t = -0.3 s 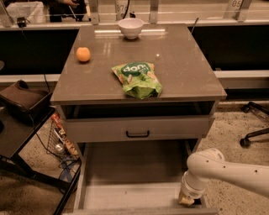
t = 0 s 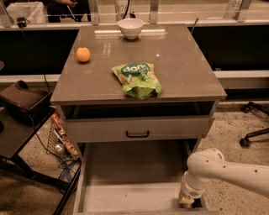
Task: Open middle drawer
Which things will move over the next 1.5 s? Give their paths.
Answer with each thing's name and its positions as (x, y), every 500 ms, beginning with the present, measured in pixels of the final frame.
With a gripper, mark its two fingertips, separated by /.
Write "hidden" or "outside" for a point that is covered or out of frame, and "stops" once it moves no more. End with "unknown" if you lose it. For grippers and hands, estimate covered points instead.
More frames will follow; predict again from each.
gray wooden drawer: (139, 181) (139, 181) (139, 181) (139, 187)
robot gripper: (182, 204)/(180, 201) (182, 205)/(180, 201) (182, 209)/(178, 199) (184, 213)/(181, 200)

